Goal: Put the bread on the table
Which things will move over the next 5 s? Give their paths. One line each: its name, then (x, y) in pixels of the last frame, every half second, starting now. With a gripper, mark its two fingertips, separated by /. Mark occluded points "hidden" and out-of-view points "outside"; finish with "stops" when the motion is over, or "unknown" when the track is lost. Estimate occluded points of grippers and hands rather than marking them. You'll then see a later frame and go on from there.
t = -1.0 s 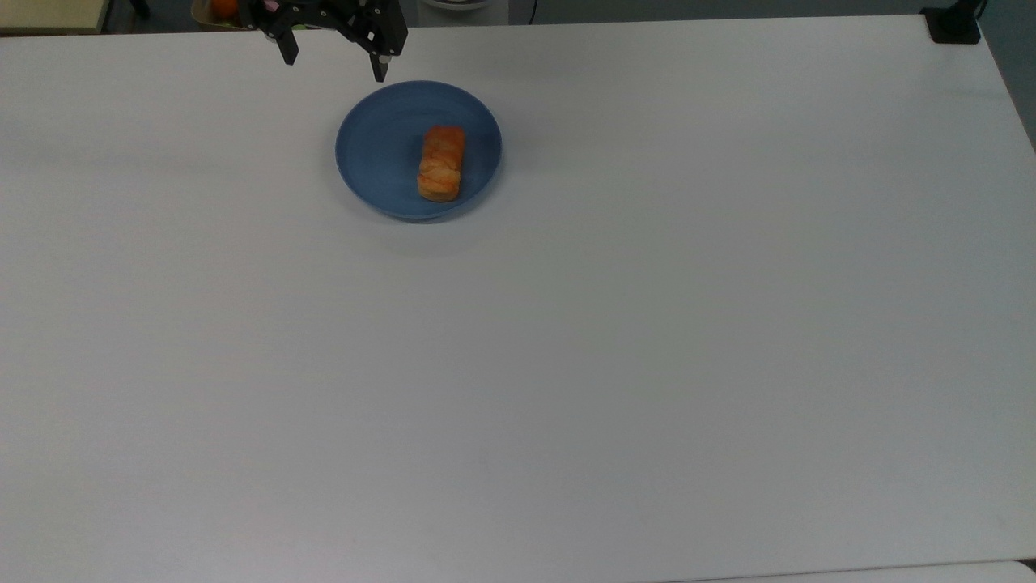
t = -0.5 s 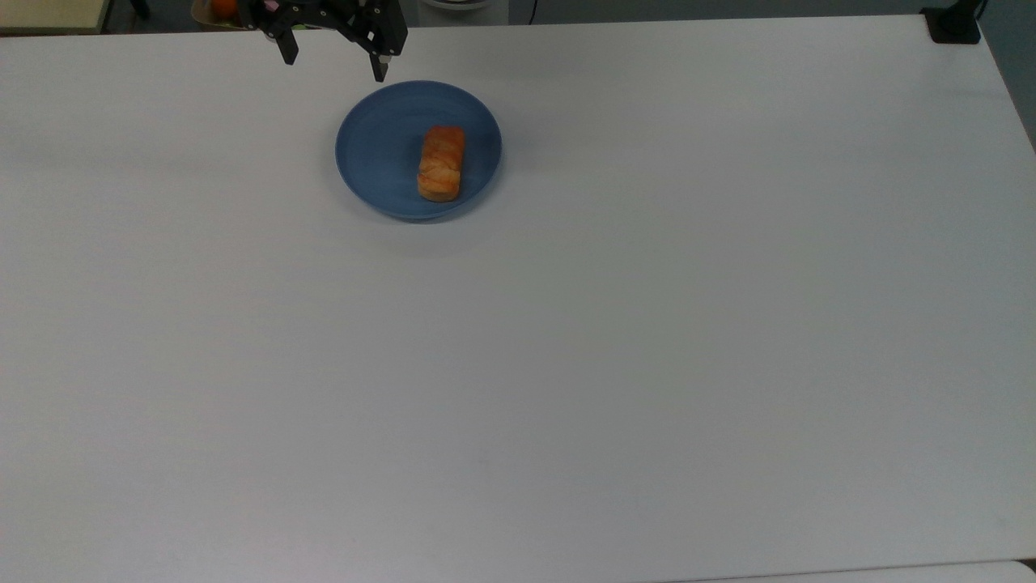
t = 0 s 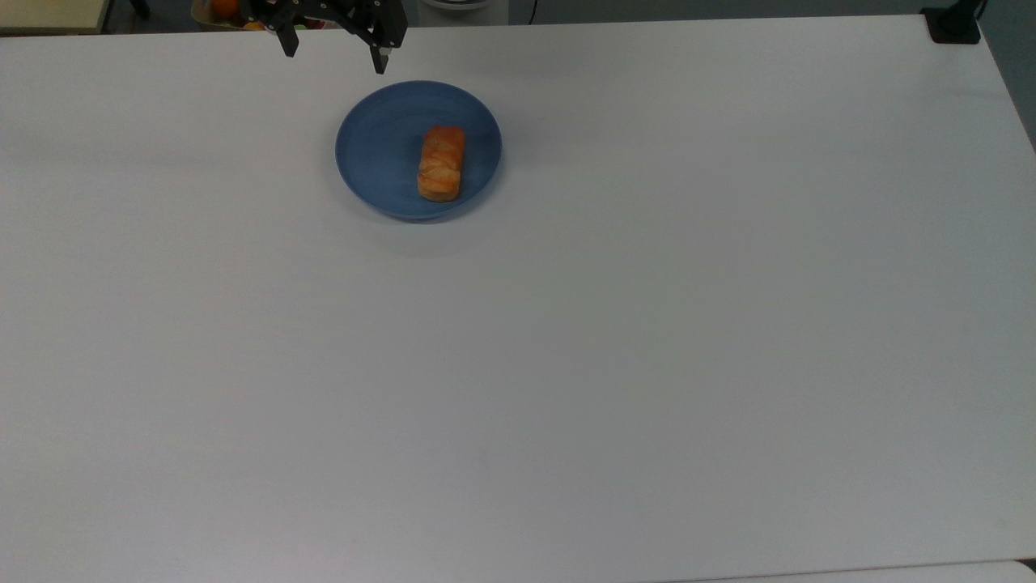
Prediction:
small bread loaf: (440, 164) (440, 164) (440, 164) (440, 164) (440, 164) (440, 164) (439, 130) (478, 110) (622, 87) (720, 91) (746, 124)
gripper: (296, 51)/(378, 66) (327, 75)/(403, 86) (371, 124)/(440, 131) (405, 143)/(469, 148) (417, 160)/(463, 164) (436, 164)/(446, 165) (433, 125)/(441, 125) (469, 107)/(478, 107) (623, 77)/(632, 76) (720, 90)/(728, 90) (744, 123)/(752, 122)

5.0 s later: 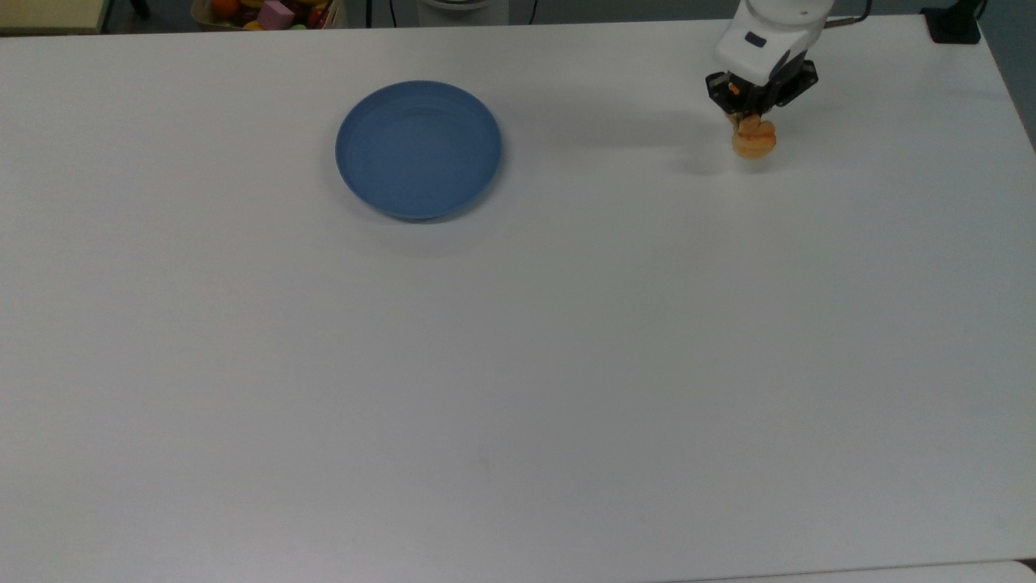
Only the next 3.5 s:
small bread loaf: (746, 123) (738, 135) (722, 139) stops
gripper: (745, 121)/(752, 120) (737, 132)/(745, 131) (714, 135)/(769, 131) (714, 134)/(776, 130) (714, 134)/(777, 130) (680, 92)/(751, 93) (518, 79)/(600, 89) (326, 81)/(410, 96)

